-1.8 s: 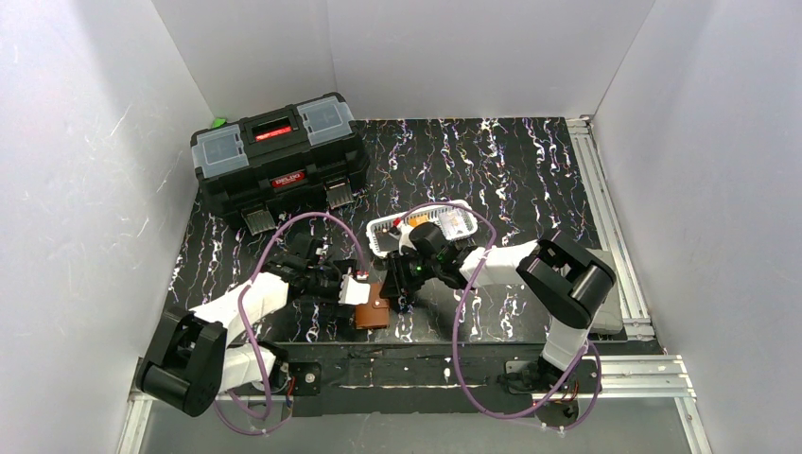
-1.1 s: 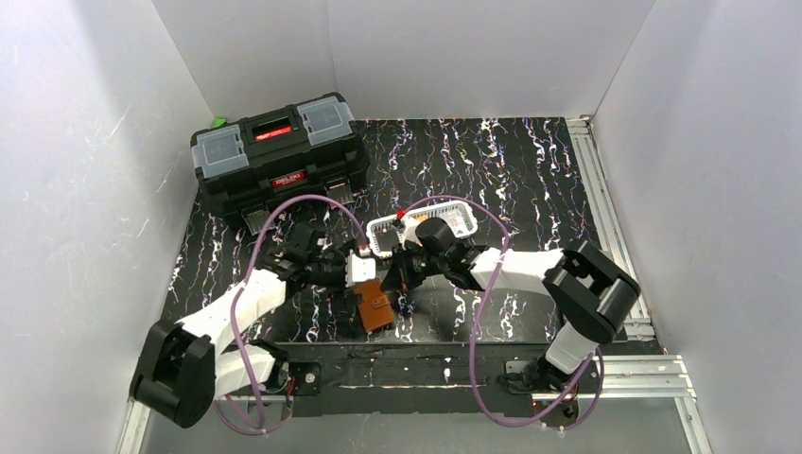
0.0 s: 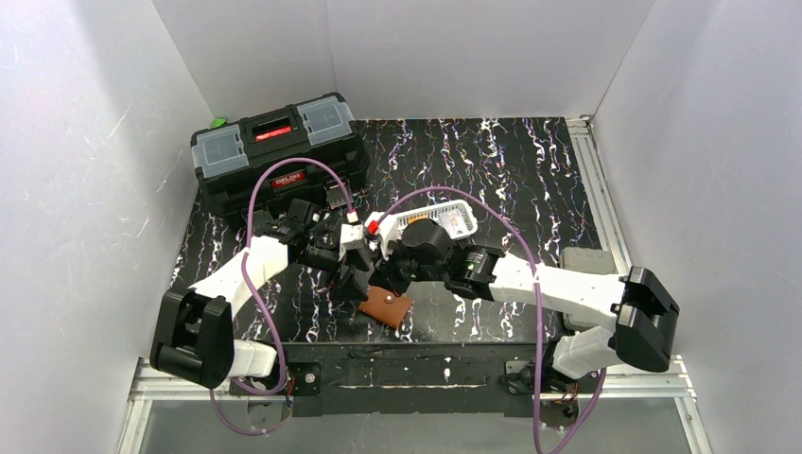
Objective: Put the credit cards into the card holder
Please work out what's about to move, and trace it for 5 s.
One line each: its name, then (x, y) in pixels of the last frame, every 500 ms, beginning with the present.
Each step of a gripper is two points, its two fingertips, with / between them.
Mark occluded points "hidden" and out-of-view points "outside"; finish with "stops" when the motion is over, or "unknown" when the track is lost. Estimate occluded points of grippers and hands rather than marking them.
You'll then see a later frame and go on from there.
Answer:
brown leather card holder: (386, 305) (386, 305) (386, 305) (386, 305) (386, 305) (385, 304) (383, 297) (392, 278) (393, 249) (379, 235) (375, 234)
left gripper: (343, 300)/(367, 299) (345, 305)/(361, 303) (351, 305)/(366, 295) (364, 312)/(380, 293) (375, 319)/(392, 295) (372, 313)/(392, 294) (356, 290)/(377, 282) (370, 277)/(376, 271) (374, 248)/(376, 243) (372, 241)/(374, 236) (368, 239)/(371, 234)
right gripper: (377, 283)/(392, 292) (410, 299)/(426, 304) (403, 304)/(424, 309) (402, 305)/(422, 308) (401, 303)/(419, 305) (400, 296)/(416, 299) (399, 296)/(407, 299) (411, 283)/(415, 288) (412, 258)/(416, 263) (398, 244)/(402, 249) (390, 237)/(395, 248)

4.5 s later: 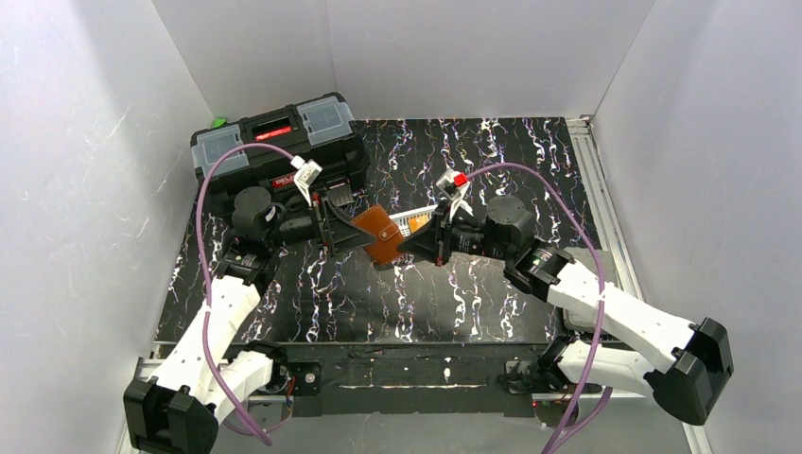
right gripper: (399, 245)/(402, 250) (391, 237)/(395, 248) (383, 230)/(388, 247) (375, 223)/(382, 245) (410, 226)/(414, 243) (376, 222)/(379, 241) (370, 218)/(374, 236) (377, 218)/(380, 233) (377, 218)/(381, 226) stops

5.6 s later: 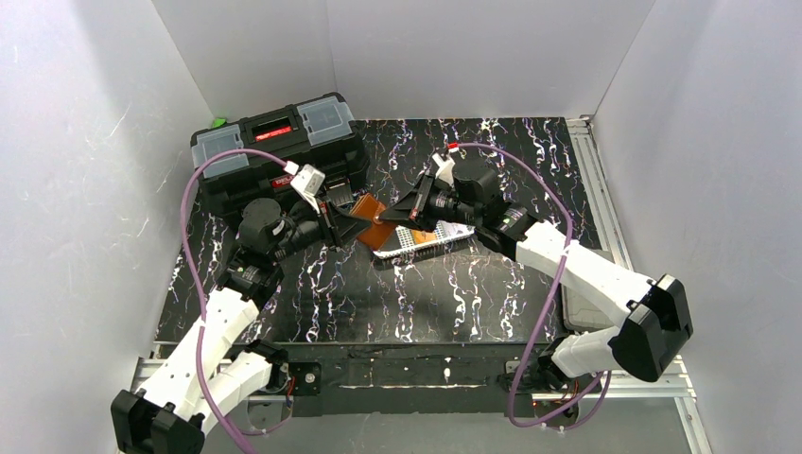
brown leather card holder: (372, 222) (371, 227) (376, 232) (375, 231) (374, 231) (376, 232) (380, 235) (386, 253) (395, 311) (387, 327) (413, 305)
left gripper: (368, 226)/(371, 221) (368, 231)/(370, 226) (371, 235)/(373, 230) (367, 233)/(370, 228) (366, 233)/(369, 228) (370, 235)/(373, 230) (375, 237)/(377, 232) (377, 247)/(381, 241) (371, 272)/(376, 255) (362, 302)/(351, 261) (360, 324)/(359, 284)
right gripper: (380, 214)/(382, 221) (383, 211)/(387, 223) (394, 213)/(403, 224) (382, 223)/(390, 236) (373, 228)/(379, 243) (384, 227)/(389, 240) (394, 226)/(399, 236) (398, 237)/(403, 243) (398, 284)/(404, 285) (387, 294)/(392, 293) (409, 293)/(416, 293)

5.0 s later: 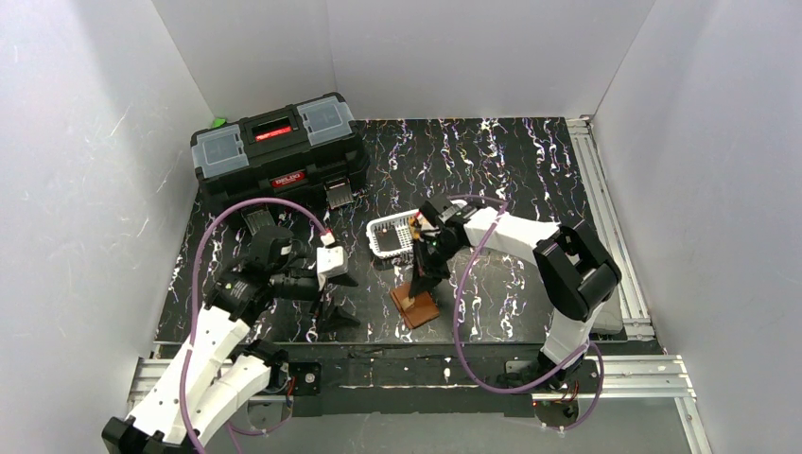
brown leather card holder: (415, 305) (392, 304) (384, 306) (381, 306) (391, 302) (401, 298) (403, 296) (400, 295) stops
left gripper: (360, 324)/(358, 283) (362, 328)/(364, 289) (360, 324)/(366, 295) (361, 321)/(369, 297) (368, 319)/(377, 294) (375, 318)/(384, 290) (381, 317)/(388, 288) (385, 318)/(391, 291) (390, 322)/(395, 297) stops
right gripper: (411, 295)/(417, 295) (393, 275)/(399, 277) (393, 281)/(399, 283) (399, 287)/(404, 289) (416, 291)/(423, 293) (433, 294)/(441, 296) (437, 297)/(446, 298) (431, 296)/(440, 297) (423, 289)/(432, 290) (420, 292)/(430, 294) (416, 289)/(426, 291)

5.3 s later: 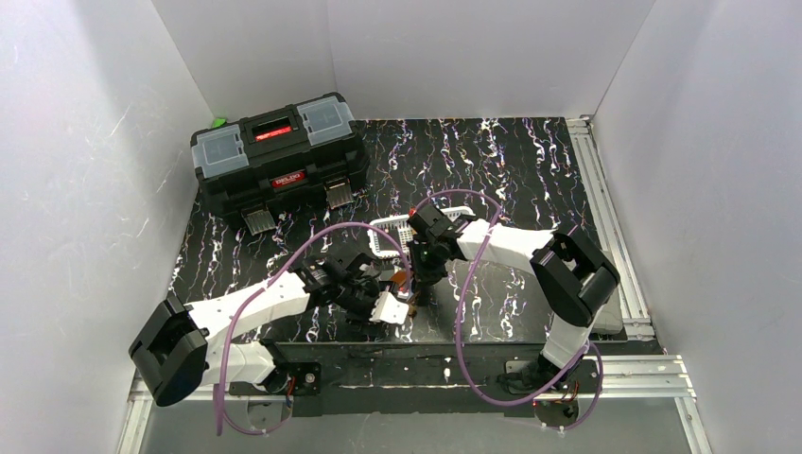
left gripper: (396, 315)/(400, 296) (396, 303)/(400, 288) (390, 297)/(394, 283) (375, 289)/(385, 275) (361, 277)/(377, 265) (362, 273)/(372, 264) (363, 286)/(369, 279) (363, 299)/(368, 293) (360, 299)/(365, 293) stops
right gripper: (414, 286)/(424, 287) (409, 278)/(420, 279) (398, 265)/(409, 267) (389, 260)/(401, 263) (385, 263)/(398, 264) (385, 271)/(396, 268) (391, 278)/(401, 276) (389, 287)/(399, 284) (391, 303)/(401, 298) (395, 312)/(406, 305) (381, 301)/(393, 293)

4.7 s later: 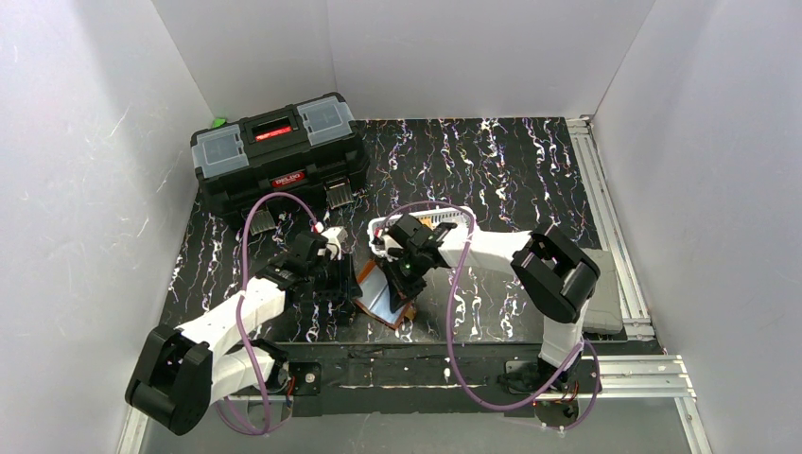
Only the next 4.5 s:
right gripper: (392, 310)/(403, 303) (375, 295)/(387, 288) (371, 294)/(384, 288) (368, 293)/(382, 288) (365, 292)/(380, 288) (370, 291)/(384, 289) (376, 292)/(390, 292) (382, 300)/(398, 298) (389, 308)/(406, 304) (395, 315)/(412, 309)

